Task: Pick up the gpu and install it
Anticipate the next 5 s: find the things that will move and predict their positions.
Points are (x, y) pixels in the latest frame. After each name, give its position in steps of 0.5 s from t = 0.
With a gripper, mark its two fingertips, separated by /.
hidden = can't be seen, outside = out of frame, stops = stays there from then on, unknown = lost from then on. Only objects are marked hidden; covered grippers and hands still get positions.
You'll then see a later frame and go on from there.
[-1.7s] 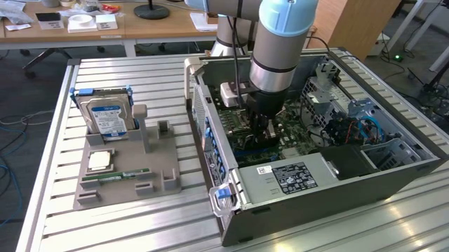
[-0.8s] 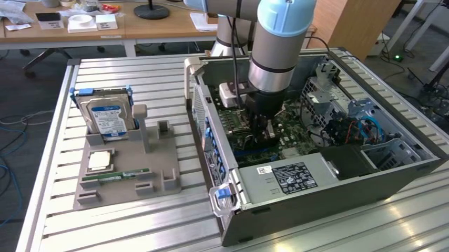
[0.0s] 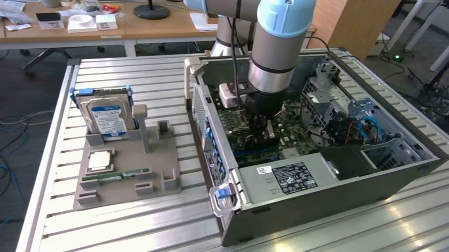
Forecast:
black robot gripper: (261, 141)/(260, 137) (261, 141)/(260, 138) (261, 141)/(259, 138) (260, 141)/(259, 138) (261, 142)/(258, 137) (261, 143)/(258, 136) (262, 144)/(257, 136) (263, 144)/(257, 134) (264, 145)/(256, 132) (266, 145)/(256, 130) (267, 145)/(256, 128)

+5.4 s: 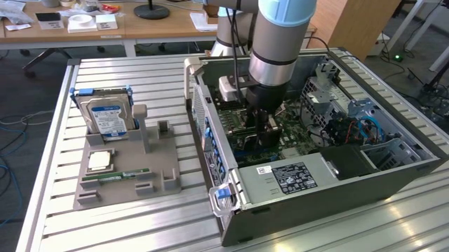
black robot gripper: (268, 146)/(255, 126) (269, 143)/(256, 123) (270, 140)/(256, 121) (270, 137)/(256, 118) (271, 135)/(257, 115) (272, 132)/(258, 113) (273, 129)/(258, 111) (274, 127)/(259, 109) (274, 127)/(259, 109) (274, 125)/(260, 107) (275, 123)/(260, 106)

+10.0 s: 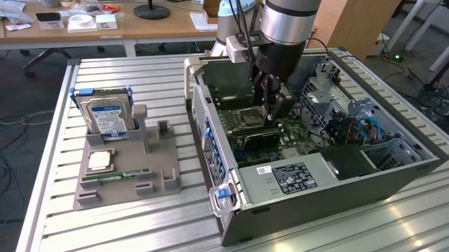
black robot gripper: (278, 119)/(262, 102) (278, 119)/(262, 102) (277, 118)/(263, 102) (275, 117)/(263, 103) (272, 115)/(264, 106) (268, 113)/(266, 109) stops

